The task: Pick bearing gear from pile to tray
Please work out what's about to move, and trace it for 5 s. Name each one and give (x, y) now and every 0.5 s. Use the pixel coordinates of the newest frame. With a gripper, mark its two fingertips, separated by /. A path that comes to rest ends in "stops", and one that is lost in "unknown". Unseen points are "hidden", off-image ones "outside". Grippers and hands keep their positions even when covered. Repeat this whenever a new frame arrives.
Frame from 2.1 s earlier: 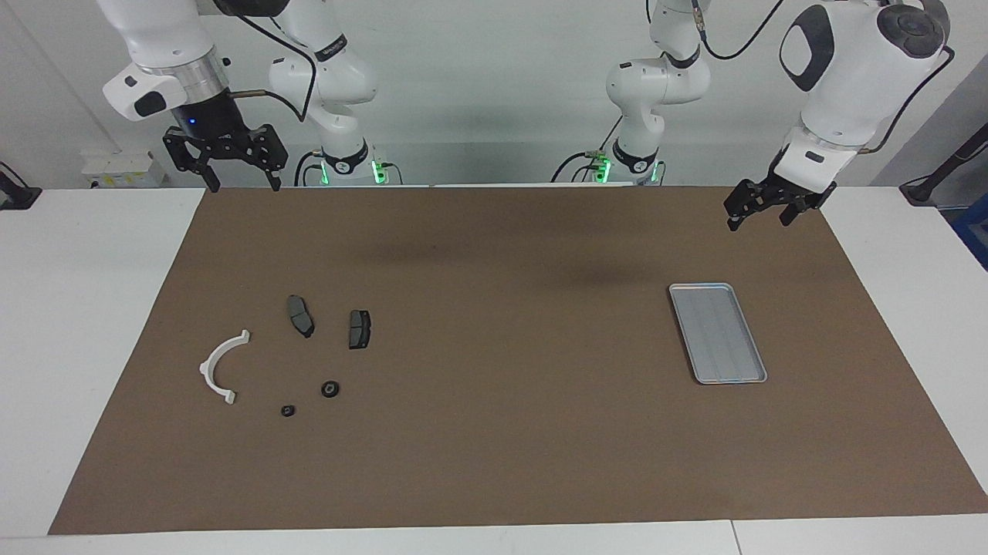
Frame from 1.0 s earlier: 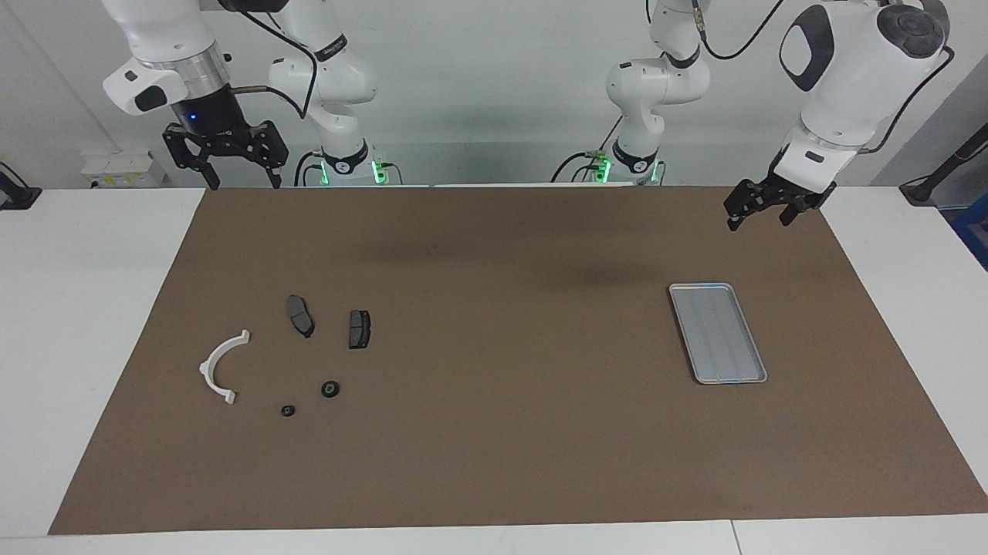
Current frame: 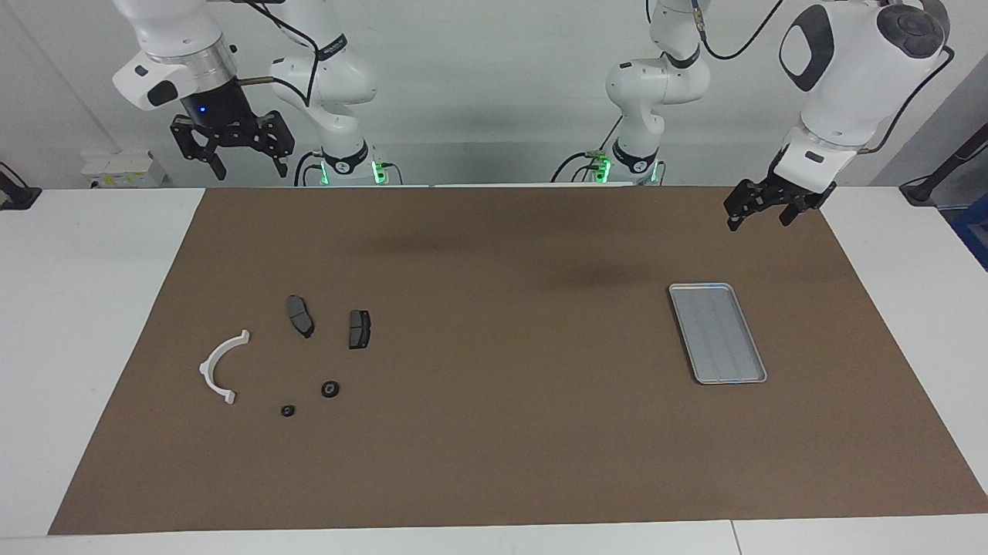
larger black bearing gear: (330, 388) (330, 388) (330, 388) (330, 388) (330, 388) (330, 388) (330, 388) (330, 388) (329, 386) (346, 340) (436, 268)
robot's right gripper: (225, 176)/(282, 174) (253, 244)/(307, 240) (297, 334)/(344, 331) (305, 370)/(350, 369) (308, 382)/(352, 383) (310, 386)/(350, 388) (312, 389)/(344, 391) (319, 391)/(338, 392) (320, 390)/(337, 391) (316, 348)/(335, 349) (432, 255)/(450, 260)

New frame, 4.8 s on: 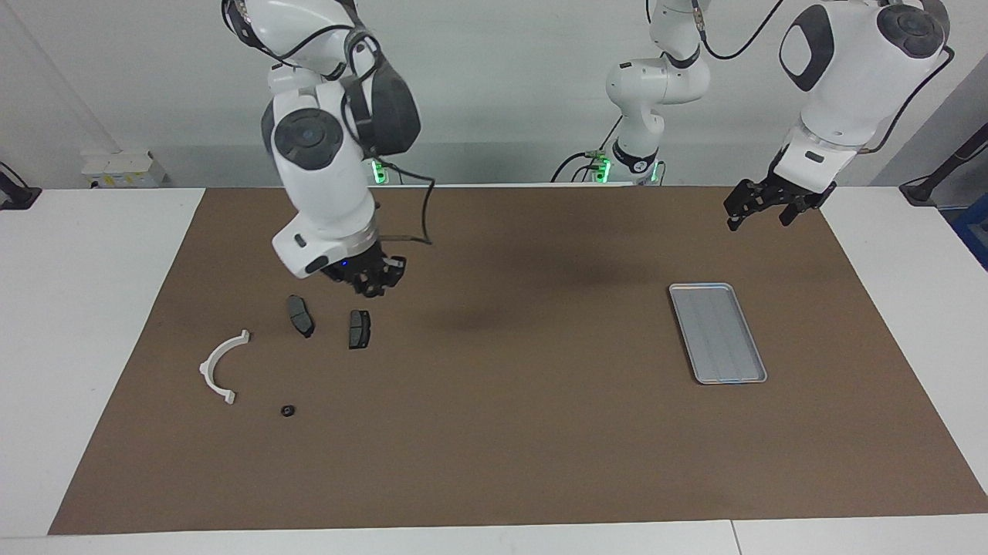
larger black bearing gear: (372, 291) (518, 237) (552, 265) (557, 295) (558, 311) stops
robot's left gripper: (735, 226)/(783, 221) (735, 226)/(783, 221) (735, 226)/(783, 221) (735, 226)/(783, 221) (735, 226)/(783, 221) (735, 226)/(783, 221) (735, 226)/(783, 221) (735, 226)/(783, 220) (710, 230)/(757, 223) (601, 288)/(640, 274) (540, 317)/(574, 302)
robot's right gripper: (365, 287)/(384, 289) (503, 234)/(519, 240) (544, 265)/(558, 273) (554, 304)/(567, 311) (550, 311)/(562, 319) (537, 307)/(559, 321) (479, 294)/(520, 315) (321, 319)/(375, 318) (256, 365)/(307, 360) (259, 391)/(308, 387) (266, 405)/(313, 401)

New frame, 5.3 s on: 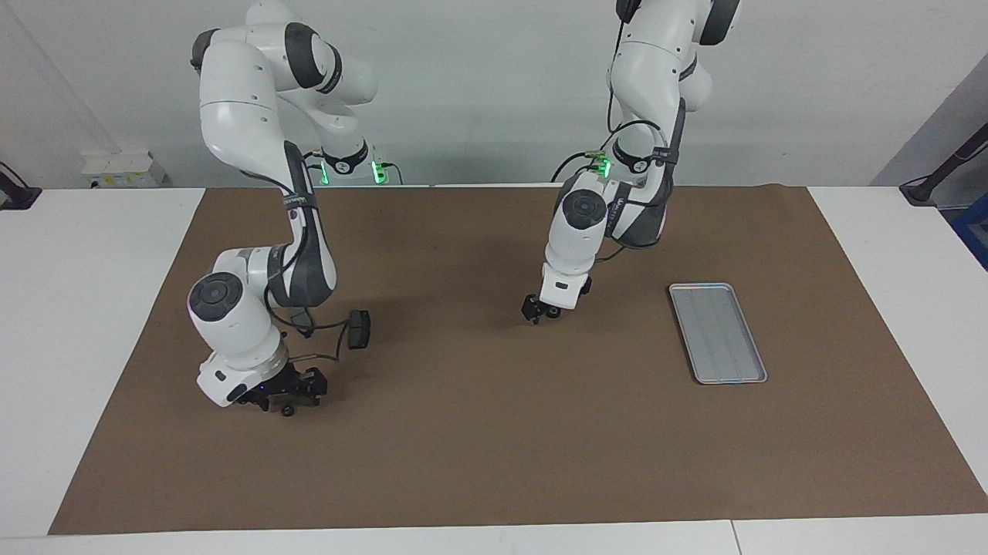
larger black bearing gear: (553, 311) (553, 311) (551, 312) (552, 313) (618, 314) (699, 311) (696, 303) (700, 303) stops
smaller black bearing gear: (287, 410) (287, 410) (287, 410) (287, 410) (287, 410) (287, 410) (287, 410) (332, 347) (428, 290) (517, 290) (537, 317)
robot's left gripper: (535, 322)/(567, 306) (541, 323)/(565, 311) (541, 322)/(562, 311) (546, 319)/(558, 313) (624, 320)/(638, 315) (698, 317)/(712, 316) (693, 308)/(707, 308) (704, 307)/(718, 308) (700, 308)/(714, 309) (695, 304)/(729, 305) (689, 307)/(727, 302)
robot's right gripper: (267, 407)/(314, 402) (265, 408)/(311, 404) (270, 409)/(308, 408) (270, 409)/(308, 408) (273, 411)/(301, 410) (280, 413)/(292, 413) (280, 412)/(292, 412) (297, 362)/(310, 362) (430, 279)/(441, 284) (513, 282)/(523, 288) (530, 322)/(538, 328)

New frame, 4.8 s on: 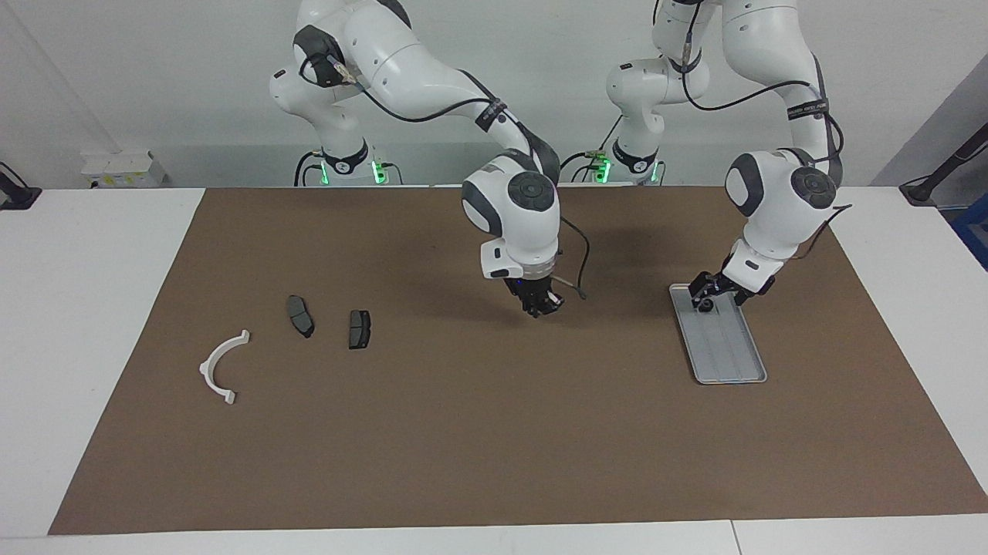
smaller black bearing gear: (537, 313) (537, 322) (535, 325) (534, 325) (534, 325) (534, 325) (534, 325) (534, 325) (536, 326) (583, 328) (683, 330)
robot's left gripper: (697, 305)/(736, 302) (681, 309)/(719, 302) (673, 311)/(710, 302) (602, 316)/(638, 304) (533, 334)/(561, 324) (524, 332)/(550, 322) (523, 329)/(546, 320) (525, 331)/(547, 322) (532, 331)/(544, 326) (565, 335)/(574, 330) (714, 330)/(724, 328)
robot's right gripper: (527, 309)/(536, 315) (531, 325)/(540, 330) (514, 319)/(538, 337) (431, 304)/(474, 322) (317, 309)/(371, 309) (272, 295)/(327, 295) (252, 282)/(309, 282) (248, 203)/(308, 200) (235, 193)/(293, 192) (220, 199)/(277, 200) (222, 200)/(279, 200)

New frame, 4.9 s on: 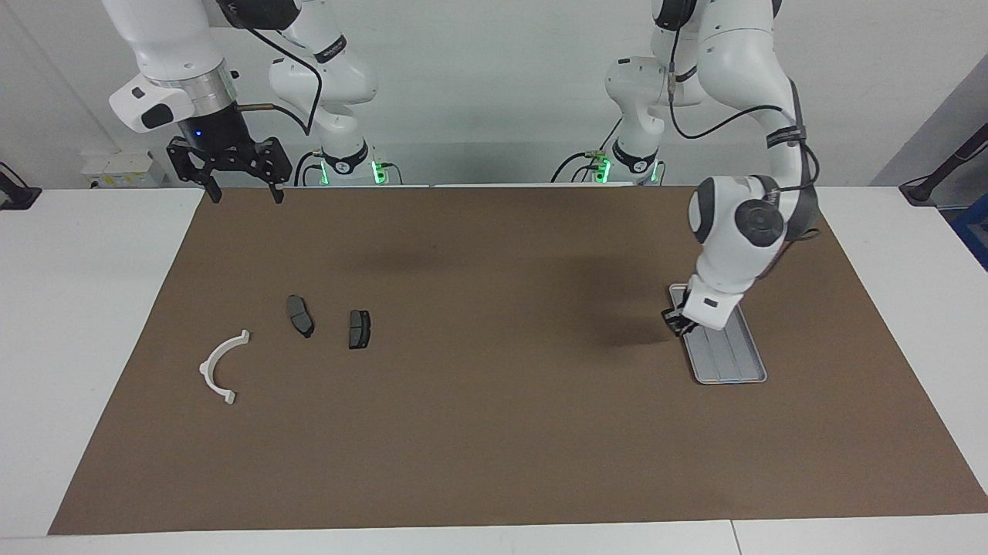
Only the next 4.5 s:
smaller black bearing gear: (676, 328) (700, 334) (718, 338) stops
robot's left gripper: (682, 332)/(692, 330) (721, 335)/(731, 334) (719, 344)/(729, 342) (715, 344)/(727, 342) (726, 301)/(768, 293) (733, 262)/(777, 254) (729, 261)/(773, 253) (738, 243)/(783, 236) (745, 224)/(791, 217) (745, 229)/(792, 222)

